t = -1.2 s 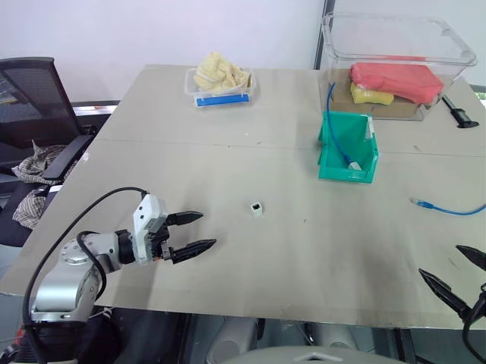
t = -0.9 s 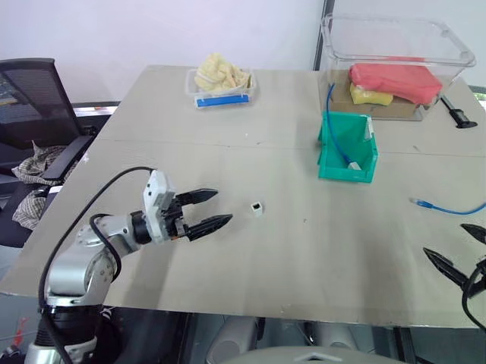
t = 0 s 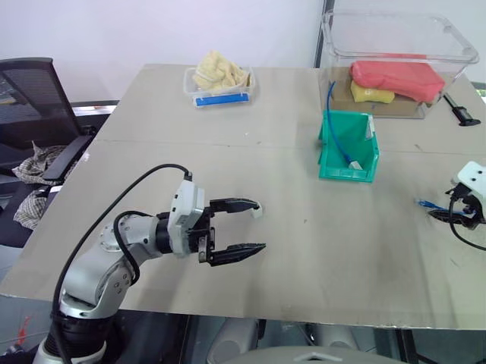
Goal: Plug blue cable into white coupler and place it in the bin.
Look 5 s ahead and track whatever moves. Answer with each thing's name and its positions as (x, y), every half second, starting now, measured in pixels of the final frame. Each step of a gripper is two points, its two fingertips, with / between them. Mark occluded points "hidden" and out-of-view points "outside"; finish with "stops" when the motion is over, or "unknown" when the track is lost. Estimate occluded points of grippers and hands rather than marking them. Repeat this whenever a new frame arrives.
blue network cable: (459, 211) (417, 213) (375, 217) (374, 218) (371, 217) (370, 205) (373, 178) (382, 152) (390, 141) (385, 144) (385, 150)
left gripper: (260, 206)/(266, 245) (258, 202)/(267, 239) (263, 197)/(273, 234) (293, 195)/(301, 230) (318, 200)/(322, 229) (324, 200)/(325, 219) (324, 185)/(326, 195) (323, 168)/(324, 175) (319, 159)/(320, 168) (315, 158)/(318, 171) (283, 168)/(291, 187)
right gripper: (428, 212)/(445, 193) (380, 214)/(388, 204) (337, 224)/(342, 211) (361, 249)/(383, 216) (388, 270)/(427, 242) (381, 263)/(420, 239) (357, 232)/(392, 214) (336, 196)/(362, 188) (322, 166)/(333, 166) (316, 161)/(320, 158) (321, 165)/(325, 162)

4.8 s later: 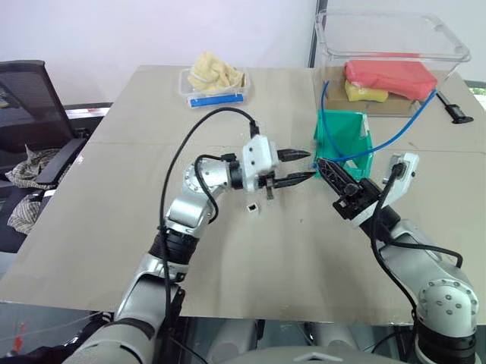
blue network cable: (384, 143) (387, 160) (392, 157) (354, 125) (317, 143) (311, 146) (298, 150) (296, 151) (292, 155) (289, 144) (295, 105)
white coupler: (254, 209) (254, 209) (254, 209) (286, 201) (308, 210) (308, 210) (308, 211) (306, 212) (307, 213) (314, 200) (326, 163)
left gripper: (311, 154)/(316, 173) (242, 188)/(253, 209) (254, 203)/(259, 214) (289, 201)/(290, 209) (308, 207)/(311, 217) (308, 207)/(311, 217) (308, 208)/(311, 218) (306, 209)/(309, 218) (307, 210)/(310, 220) (314, 198)/(317, 206) (328, 164)/(331, 171)
right gripper: (316, 162)/(320, 158) (329, 171)/(332, 168) (328, 174)/(331, 170) (305, 187)/(308, 181) (309, 200)/(311, 194) (306, 205)/(308, 198) (305, 206)/(307, 199) (304, 207)/(306, 201) (305, 209)/(306, 203) (316, 210)/(324, 202) (343, 207)/(369, 195)

